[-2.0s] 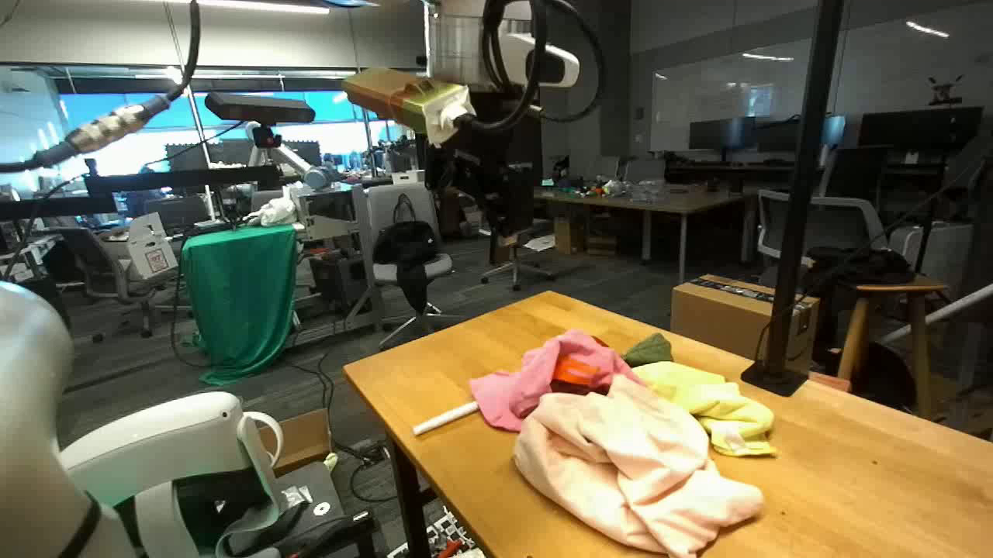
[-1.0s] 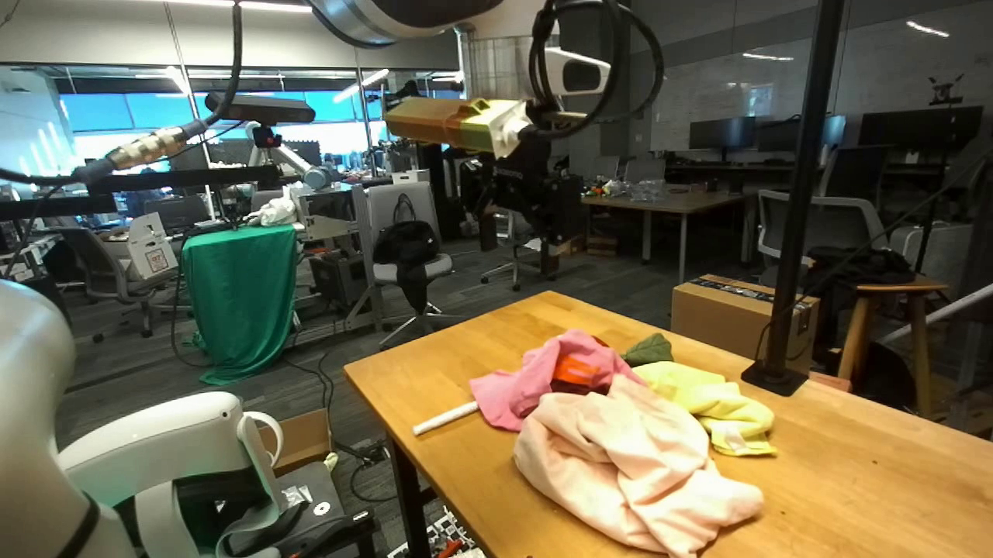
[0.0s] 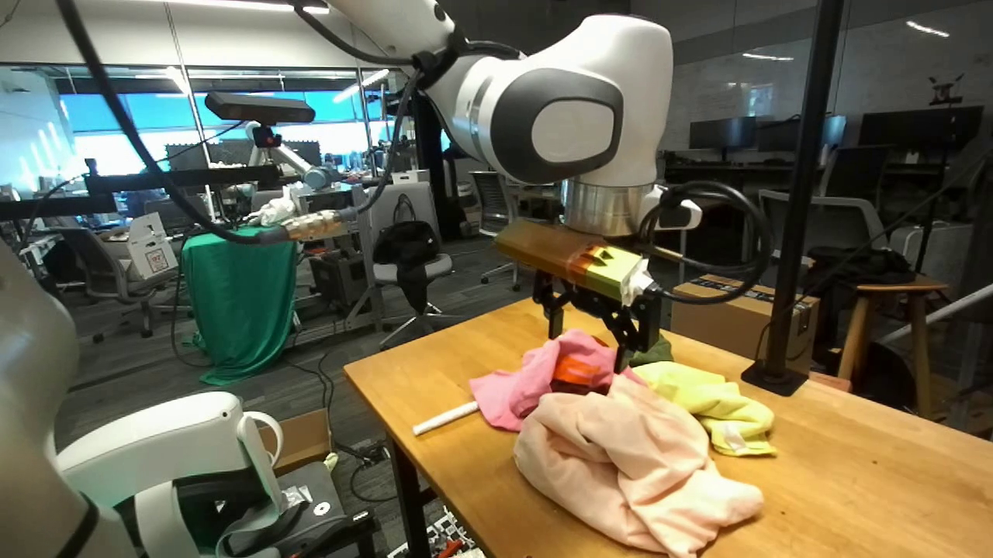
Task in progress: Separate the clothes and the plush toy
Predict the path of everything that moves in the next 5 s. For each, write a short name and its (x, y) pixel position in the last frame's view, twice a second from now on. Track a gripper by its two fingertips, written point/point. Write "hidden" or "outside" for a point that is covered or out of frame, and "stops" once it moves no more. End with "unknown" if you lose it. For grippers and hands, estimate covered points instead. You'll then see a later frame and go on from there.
peach cloth: (628, 465) (628, 465) (628, 465) (628, 467) (628, 470) (634, 471) (669, 488) (703, 503) (741, 522) (784, 549) hidden
gripper: (619, 369)/(558, 339) (621, 412)/(562, 380) (618, 443)/(560, 411) (618, 455)/(559, 425) (605, 456)/(577, 441) (607, 448)/(601, 445) (663, 448)/(656, 445) (721, 466)/(714, 464) (773, 503)/(764, 499) outside outside

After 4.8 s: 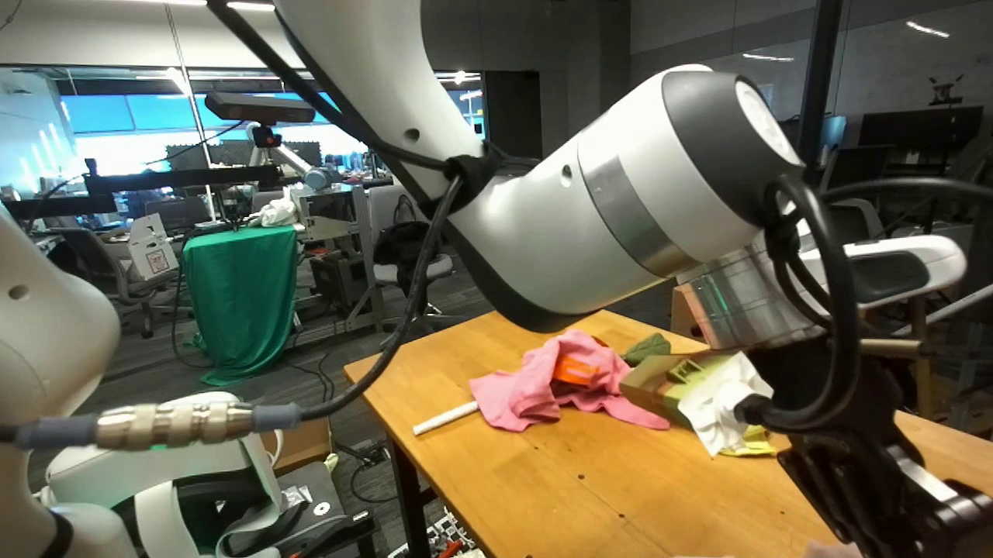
gripper: outside outside outside outside/(880, 554) (777, 445)/(709, 414) (695, 390)/(633, 369) (697, 378)/(636, 359) (709, 392)/(650, 373) (728, 404)/(668, 385) (751, 417)/(688, 397) (737, 417)/(702, 406)

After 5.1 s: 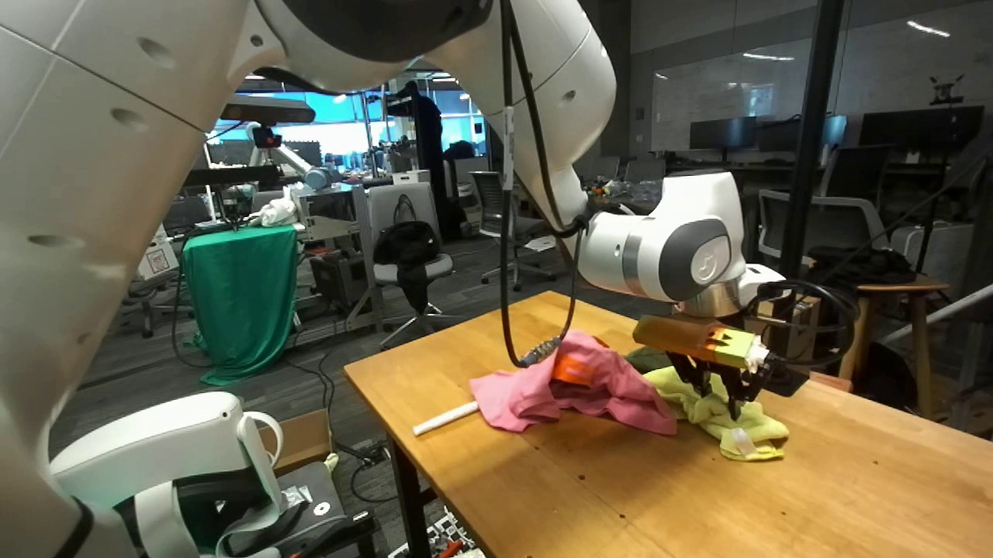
yellow cloth: (722, 412) (758, 427) (822, 439) (887, 450) (932, 459) (916, 460) (901, 464) stops
gripper: (735, 416)/(709, 408) (769, 424)/(760, 422) (869, 429)/(859, 427) (972, 445)/(959, 443) outside/(989, 445) (953, 441)/(943, 436) (968, 459)/(920, 436) (910, 429)/(831, 400) (746, 367)/(687, 346) (620, 342)/(572, 315) (556, 358)/(510, 324)

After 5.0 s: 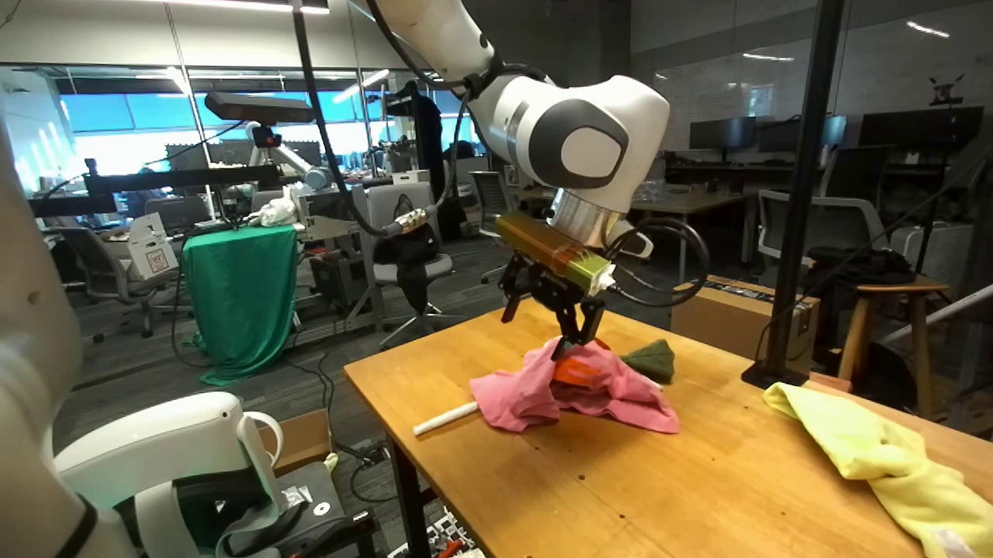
pink cloth with orange print: (569, 386) (569, 386) (569, 386) (569, 387) (570, 388) (571, 389) (573, 389) (592, 390) (636, 360) (664, 352) (679, 360)
gripper: (556, 358)/(510, 324) (544, 367)/(498, 335) (555, 360)/(511, 336) (560, 371)/(516, 353) (568, 377)/(523, 361) (576, 376)/(532, 361) (570, 383)/(548, 376) (582, 373)/(580, 373) (616, 330)/(613, 330) (639, 309)/(637, 309) (637, 315)/(635, 314)

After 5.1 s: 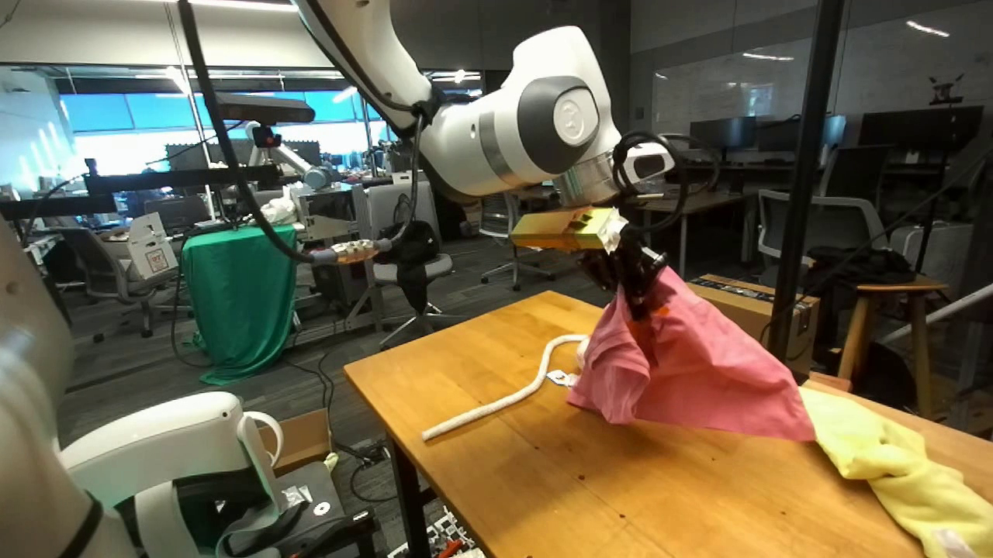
pink cloth with orange print: (683, 363) (705, 379) (694, 405) (648, 423) (609, 437) (599, 451) (600, 458) stops
gripper: (639, 316)/(637, 315) (651, 322)/(647, 321) (642, 337)/(639, 337) (616, 358)/(613, 358) (584, 383)/(581, 382) (572, 405)/(569, 404) (573, 420)/(566, 418) (596, 420)/(554, 407) (617, 394)/(556, 380) (607, 361)/(551, 349) (579, 338)/(527, 327)

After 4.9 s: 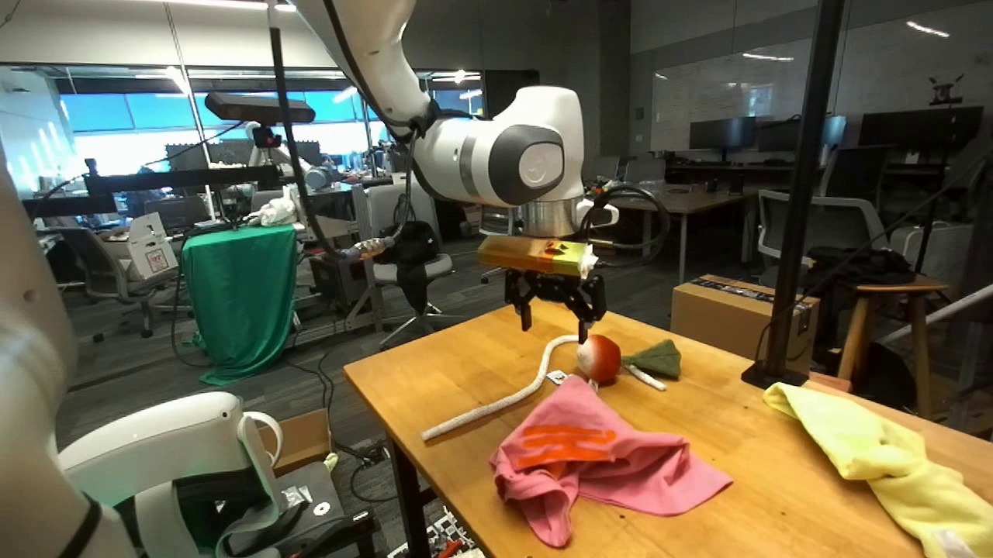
red radish plush toy with green leaves: (625, 360) (625, 360) (625, 360) (626, 360) (627, 360) (628, 360) (630, 360) (629, 361) (633, 359) (637, 357) (625, 332)
gripper: (582, 340)/(530, 329) (567, 335)/(518, 327) (578, 337)/(531, 334) (587, 342)/(542, 340) (602, 339)/(557, 340) (608, 337)/(563, 341) (615, 348)/(570, 351) (624, 352)/(583, 354) (618, 357)/(602, 358) (616, 347)/(609, 347) (609, 320)/(602, 321)

